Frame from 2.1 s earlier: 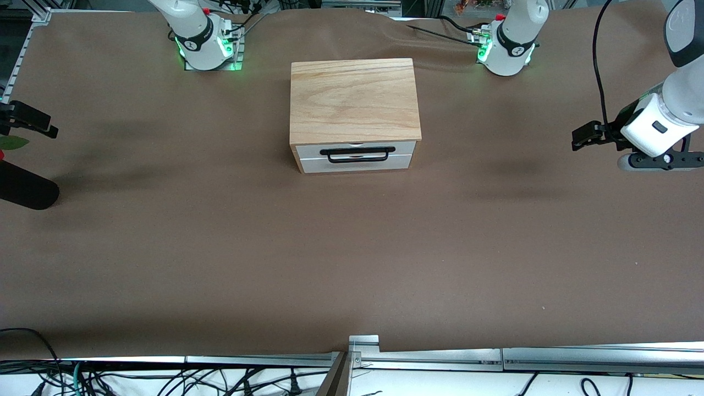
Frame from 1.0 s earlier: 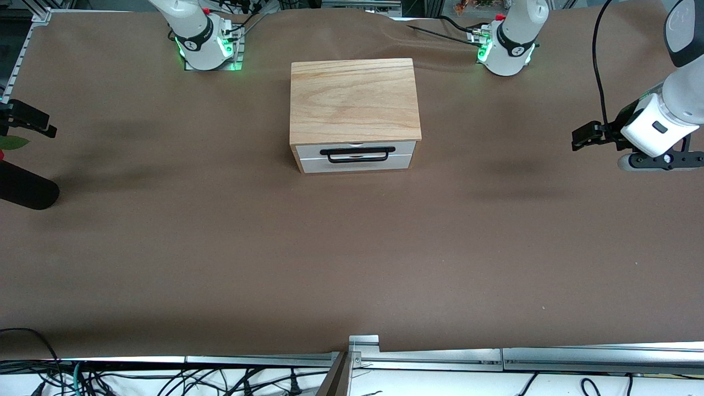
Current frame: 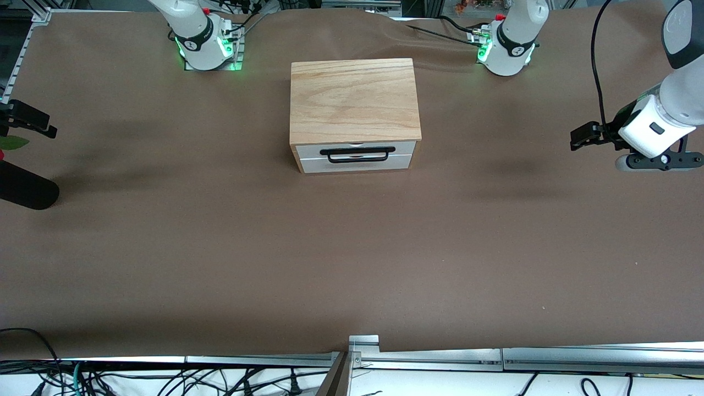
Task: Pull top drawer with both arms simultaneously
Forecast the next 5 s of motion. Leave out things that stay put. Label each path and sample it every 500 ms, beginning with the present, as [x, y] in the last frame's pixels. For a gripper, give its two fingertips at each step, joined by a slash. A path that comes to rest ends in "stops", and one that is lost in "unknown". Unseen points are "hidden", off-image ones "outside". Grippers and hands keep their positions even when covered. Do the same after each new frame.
robot's left gripper: [573, 146]/[613, 146] [565, 154]/[603, 153] [543, 169]/[577, 168] [507, 173]/[536, 176] [472, 172]/[487, 181] [436, 161]/[438, 174] [410, 158]/[406, 173] [389, 149]/[386, 162] [376, 150]/[375, 157] stops
robot's right gripper: [9, 132]/[53, 134] [33, 140]/[77, 139] [65, 157]/[105, 153] [132, 166]/[157, 158] [181, 170]/[191, 163] [225, 172]/[225, 161] [273, 177]/[269, 162] [302, 181]/[299, 164] [320, 175]/[318, 158] [330, 165]/[329, 149] [331, 164]/[330, 148]

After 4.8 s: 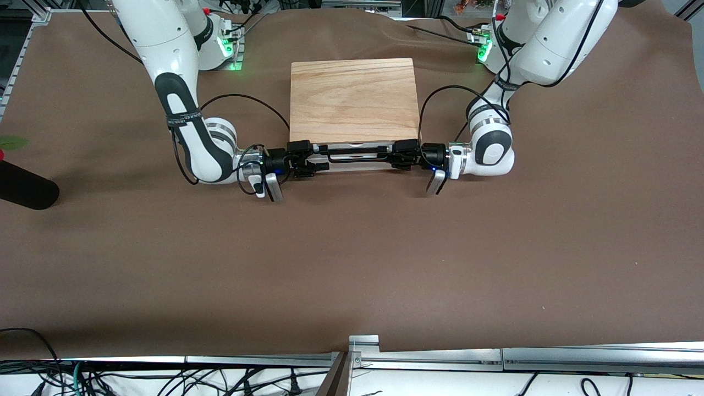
wooden drawer with white front and black handle: [355, 120] [355, 120] [355, 120] [355, 120] [355, 120] [355, 120] [355, 120] [355, 120] [355, 122] [355, 127] [356, 140]
robot's left gripper: [377, 150]/[376, 157] [378, 153]/[378, 156] [378, 153]/[378, 156] [378, 153]/[378, 156] [378, 153]/[378, 155] [378, 153]/[378, 156] [378, 153]/[378, 155] [378, 153]/[378, 155] [378, 154]/[378, 156] [379, 160]/[378, 162] [380, 172]/[380, 174]
robot's right gripper: [330, 164]/[329, 148] [332, 165]/[331, 150] [337, 168]/[336, 152] [340, 166]/[339, 154] [342, 162]/[341, 152] [343, 160]/[342, 151] [343, 158]/[343, 155] [343, 158]/[343, 155] [343, 159]/[343, 156] [344, 165]/[344, 162] [345, 178]/[344, 175]

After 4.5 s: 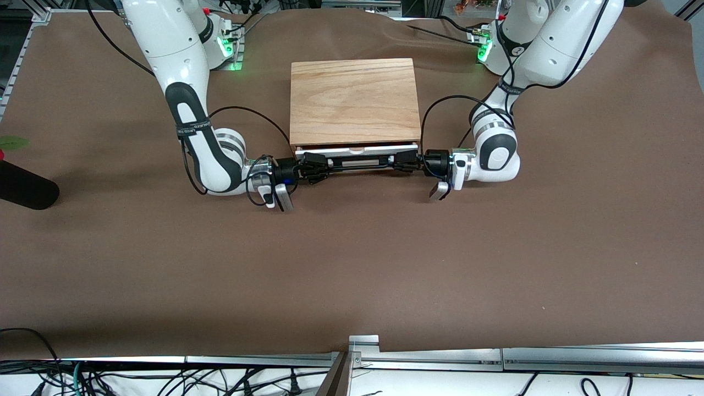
wooden drawer with white front and black handle: [355, 128] [356, 141] [357, 154] [358, 167] [358, 173] [357, 178] stops
robot's left gripper: [379, 161]/[379, 163] [380, 174]/[380, 175] [381, 189]/[381, 190] [382, 201]/[382, 202] [384, 206]/[384, 207] [405, 218]/[404, 217] [411, 216]/[408, 213] [442, 205]/[446, 204] [489, 181]/[505, 185] [541, 155]/[571, 163] [565, 145]/[603, 154]
robot's right gripper: [344, 166]/[344, 163] [345, 180]/[344, 177] [346, 196]/[345, 193] [346, 208]/[346, 205] [347, 214]/[347, 211] [332, 228]/[332, 225] [303, 250]/[302, 239] [266, 255]/[274, 242] [222, 255]/[239, 240] [189, 251]/[213, 241] [155, 230]/[189, 229]

